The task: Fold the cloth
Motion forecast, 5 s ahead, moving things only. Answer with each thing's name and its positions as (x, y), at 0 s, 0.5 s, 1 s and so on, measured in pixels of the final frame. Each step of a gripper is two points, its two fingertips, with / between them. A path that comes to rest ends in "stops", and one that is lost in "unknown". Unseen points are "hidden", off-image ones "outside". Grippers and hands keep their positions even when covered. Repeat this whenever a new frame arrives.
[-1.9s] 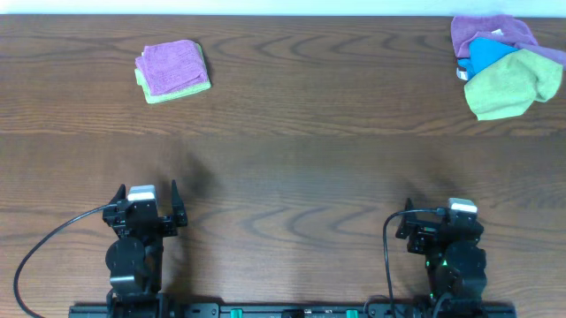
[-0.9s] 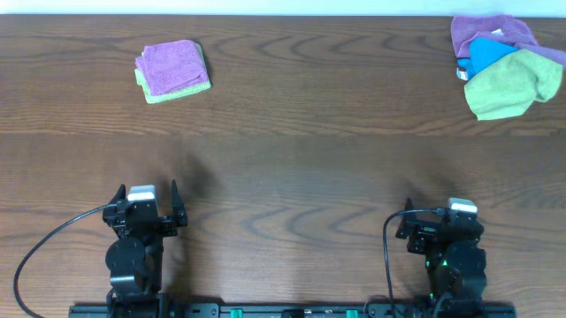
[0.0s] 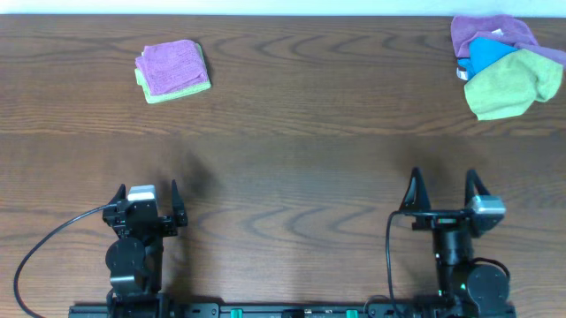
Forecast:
light green cloth: (510, 85) (510, 85) (510, 85) (510, 85) (510, 85) (510, 85) (510, 85) (510, 87) (507, 90) (504, 90) (488, 66)
robot's right gripper: (416, 167)/(467, 168) (424, 87)/(473, 96) (447, 66)/(491, 80) (478, 77)/(518, 95) (508, 81)/(546, 101) (508, 70)/(542, 88) (504, 81)/(516, 88) (497, 66)/(520, 81) (517, 48)/(537, 59) (513, 65)/(513, 65) (497, 27)/(497, 27)

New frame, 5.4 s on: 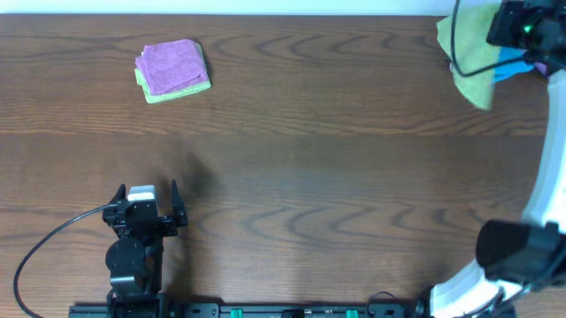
light green cloth: (476, 49) (459, 154) (430, 222) (359, 139) (330, 106) stops
robot's right gripper: (496, 20)/(496, 20) (463, 82)/(463, 82) (459, 197)/(459, 197) (334, 122)/(377, 106) (375, 141)/(378, 140) (352, 141)/(352, 141) (348, 134)/(348, 134) (355, 143)/(355, 143) (363, 162)/(363, 162) (360, 130)/(360, 130) (348, 120)/(348, 120)

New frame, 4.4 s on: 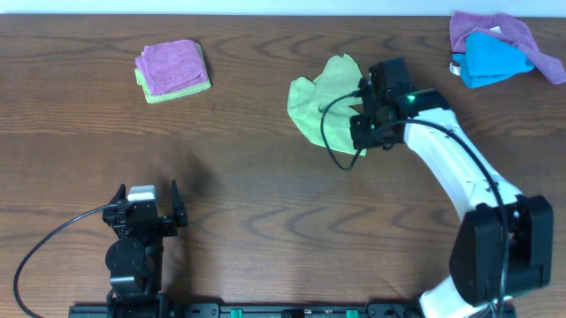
light green cloth: (330, 106) (330, 106) (330, 106) (330, 106) (330, 106) (334, 112) (345, 137) (348, 141) stops
robot's left gripper: (125, 184)/(173, 181) (125, 184)/(173, 181) (125, 184)/(173, 181) (126, 184)/(173, 181) (126, 184)/(173, 181) (126, 184)/(173, 181) (126, 184)/(173, 181) (126, 184)/(173, 181) (126, 184)/(173, 181) (137, 181)/(183, 181) (206, 188)/(230, 203)
robot's right gripper: (361, 134)/(361, 134) (348, 121)/(348, 121) (347, 131)/(347, 131) (350, 135)/(350, 135) (350, 138)/(350, 138) (355, 158)/(355, 158) (369, 190)/(369, 190) (378, 193)/(378, 193) (380, 131)/(382, 131) (363, 133)/(400, 130) (386, 134)/(424, 135)

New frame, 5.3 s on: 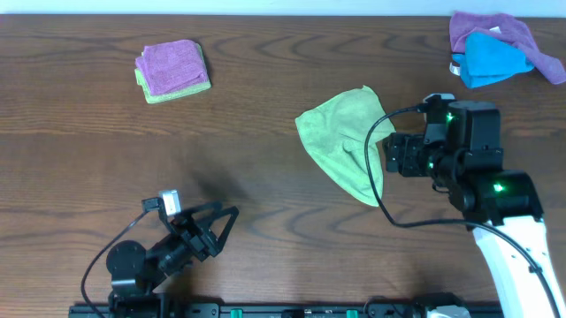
light green cloth: (348, 141) (348, 141) (348, 141) (348, 141) (348, 141) (348, 142) (354, 146) (358, 148) (346, 136) (328, 130) (310, 124)
robot's left gripper: (220, 203)/(236, 211) (226, 200)/(238, 202) (270, 172)/(287, 171) (293, 144)/(313, 141) (288, 117)/(313, 118) (293, 110)/(317, 113) (325, 139)/(344, 141) (318, 133)/(318, 133) (312, 92)/(313, 92) (294, 85)/(295, 85) (268, 87)/(269, 87)
robot's right gripper: (384, 142)/(423, 141) (403, 132)/(445, 135) (403, 135)/(447, 138) (403, 135)/(448, 139) (403, 135)/(449, 139) (403, 135)/(449, 139) (404, 138)/(447, 141) (412, 136)/(452, 141) (405, 132)/(440, 135) (370, 147)/(370, 147) (352, 147)/(352, 147)

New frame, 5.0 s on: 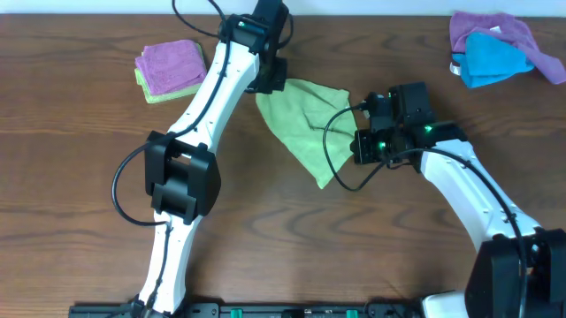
light green cloth: (309, 124) (294, 127) (288, 130) (284, 132) (284, 132) (284, 132) (284, 132) (284, 132) (284, 132) (285, 133) (288, 140)
robot's left gripper: (265, 88)/(266, 88) (242, 97)/(243, 97) (247, 110)/(248, 110) (237, 93)/(276, 85) (247, 98)/(257, 96) (251, 95)/(252, 95) (249, 97)/(250, 97) (256, 93)/(257, 93) (255, 102)/(256, 102) stops
robot's right gripper: (351, 147)/(351, 147) (350, 139)/(350, 139) (339, 128)/(339, 128) (334, 124)/(334, 124) (332, 132)/(332, 132) (317, 156)/(317, 156) (314, 165)/(314, 165) (316, 163)/(316, 163) (312, 167)/(312, 167) (313, 174)/(313, 174) (320, 194)/(320, 194)

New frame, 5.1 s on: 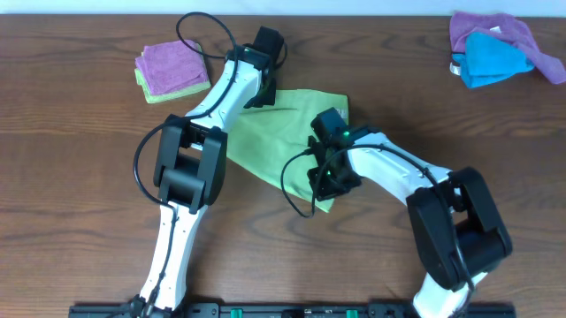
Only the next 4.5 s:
light green cloth: (288, 141) (303, 144) (315, 146) (324, 148) (329, 149) stops
robot's left gripper: (255, 102)/(255, 102) (258, 106)/(259, 106) (283, 113)/(284, 113) (284, 112)/(285, 113) (287, 100)/(287, 100) (266, 107)/(267, 107) (263, 86)/(264, 86) (236, 169)/(248, 168) (247, 153)/(280, 151) (261, 159)/(289, 157)
robot's right gripper: (325, 197)/(325, 197) (363, 190)/(363, 190) (375, 195)/(375, 195) (391, 183)/(391, 183) (390, 160)/(392, 160) (381, 149)/(428, 151) (397, 163)/(448, 167) (394, 167)/(444, 170) (393, 170)/(442, 171) (386, 174)/(434, 173)

